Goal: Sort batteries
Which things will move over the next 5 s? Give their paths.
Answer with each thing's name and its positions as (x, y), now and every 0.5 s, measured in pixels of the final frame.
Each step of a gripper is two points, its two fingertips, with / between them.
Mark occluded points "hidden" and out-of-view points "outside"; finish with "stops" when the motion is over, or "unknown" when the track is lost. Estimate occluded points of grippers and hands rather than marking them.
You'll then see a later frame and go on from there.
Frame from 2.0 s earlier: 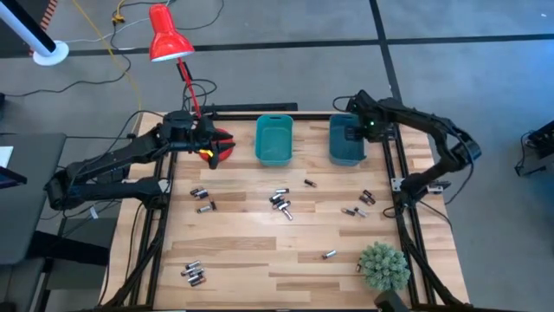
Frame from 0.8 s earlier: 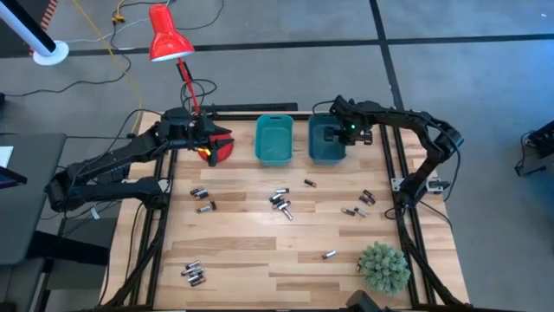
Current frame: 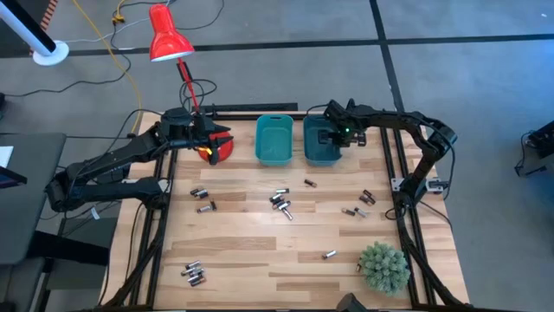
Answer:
robot's left gripper: (231, 129)/(233, 136) (231, 129)/(233, 136) (231, 128)/(233, 136) (239, 141)/(240, 149) (243, 168)/(245, 176) (245, 199)/(247, 206) (207, 191)/(211, 196) (205, 197)/(207, 204) (205, 204)/(207, 210) (205, 207)/(207, 213) (205, 210)/(206, 213)
robot's right gripper: (334, 147)/(335, 147) (332, 146)/(336, 146) (336, 135)/(342, 135) (353, 153)/(358, 152) (364, 179)/(369, 177) (354, 195)/(359, 191) (350, 205)/(355, 201) stops

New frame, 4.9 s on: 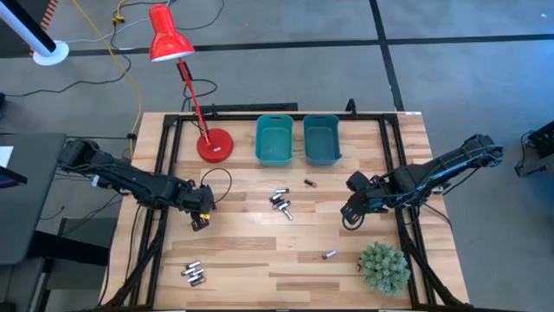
robot's left gripper: (205, 209)/(206, 213) (207, 215)/(208, 216) (220, 214)/(221, 216) (244, 178)/(244, 179) (268, 140)/(269, 142) (275, 136)/(275, 139) (275, 134)/(275, 137) (275, 133)/(276, 136) (274, 129)/(275, 133) (271, 131)/(272, 134) (272, 139)/(272, 142)
robot's right gripper: (346, 206)/(351, 202) (346, 206)/(351, 202) (346, 206)/(351, 202) (343, 207)/(348, 203) (328, 203)/(332, 200) (328, 196)/(333, 193) (328, 195)/(333, 193) (328, 192)/(332, 190) (327, 185)/(334, 181) (360, 185)/(367, 183) (369, 189)/(375, 186)

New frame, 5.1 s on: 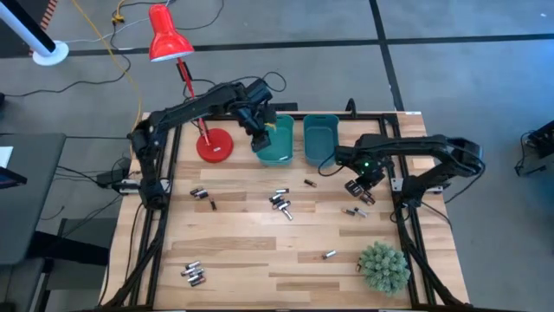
black and copper battery: (370, 199) (370, 199) (370, 199) (369, 200) (368, 198) (367, 193) (365, 189) hidden hidden hidden (319, 149)
black and copper battery: (368, 194) (368, 194) (368, 194) (368, 195) (369, 196) (370, 196) (371, 196) (373, 192) (374, 187) (376, 183) (378, 179)
robot's left gripper: (269, 141)/(270, 144) (255, 148)/(256, 151) (252, 149)/(253, 152) (252, 149)/(253, 152) (252, 149)/(254, 152) (254, 146)/(256, 149) (256, 142)/(257, 146) (254, 149)/(254, 153) (250, 147)/(250, 151) (247, 144)/(248, 148) (247, 143)/(248, 146)
robot's right gripper: (369, 190)/(374, 187) (367, 192)/(371, 188) (367, 192)/(374, 186) (371, 198)/(378, 191) (366, 197)/(371, 192) (370, 193)/(371, 193) (365, 185)/(366, 185) (342, 147)/(342, 146) (321, 138)/(322, 138) (319, 147)/(323, 144) (329, 143)/(334, 140)

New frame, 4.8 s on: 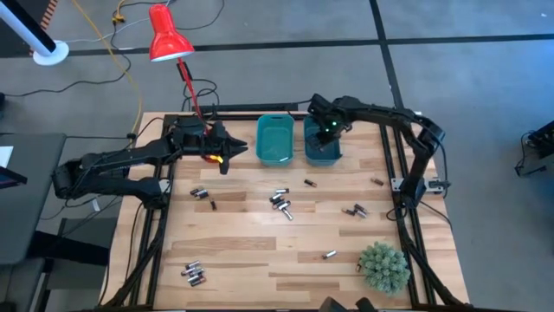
robot's left gripper: (247, 144)/(248, 147) (246, 140)/(247, 143) (245, 138)/(247, 141) (245, 136)/(246, 140) (245, 136)/(246, 140) (245, 136)/(246, 140) (245, 136)/(246, 140) (245, 134)/(246, 138) (242, 127)/(244, 131) (238, 121)/(241, 124) (238, 121)/(240, 124)
robot's right gripper: (321, 145)/(326, 142) (355, 150)/(361, 147) (375, 166)/(381, 163) (370, 163)/(381, 158) (377, 174)/(386, 167) (377, 177)/(383, 172) (381, 175)/(382, 174) (383, 170)/(385, 169) (347, 134)/(349, 133) (318, 132)/(319, 131) (316, 140)/(321, 138)

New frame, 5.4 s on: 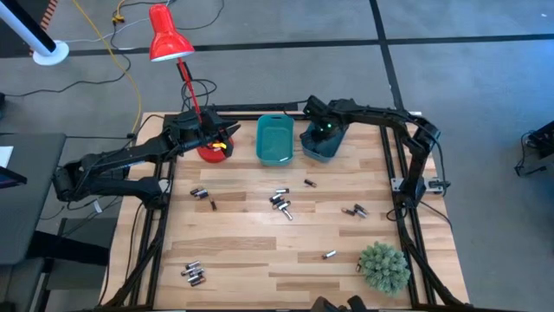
robot's right gripper: (314, 142)/(319, 140) (305, 140)/(311, 138) (304, 156)/(309, 152) (312, 158)/(313, 157) (309, 158)/(309, 157) (308, 150)/(310, 146) (305, 148)/(309, 142) (311, 156)/(315, 149) (315, 163)/(316, 163) (323, 164)/(323, 164) (325, 163)/(325, 162)

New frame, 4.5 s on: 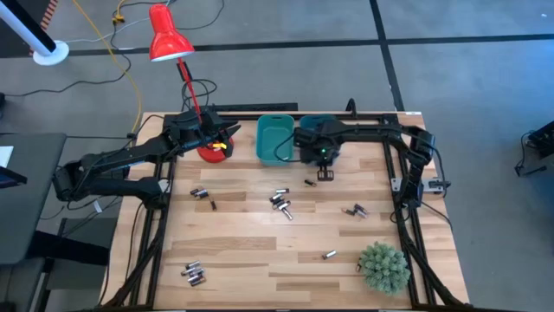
robot's left gripper: (238, 121)/(241, 125) (238, 121)/(241, 125) (238, 121)/(241, 125) (239, 124)/(241, 127) (235, 142)/(238, 146) (201, 170)/(204, 172) (198, 186)/(199, 187) (196, 182)/(200, 185) (196, 179)/(200, 184) (198, 183)/(200, 187) (195, 184)/(198, 189)
robot's right gripper: (323, 164)/(323, 164) (325, 163)/(325, 162) (325, 164)/(325, 161) (336, 157)/(337, 154) (339, 180)/(341, 178) (339, 209)/(341, 207) (331, 206)/(332, 204) (328, 200)/(330, 198) (327, 195)/(329, 193) stops

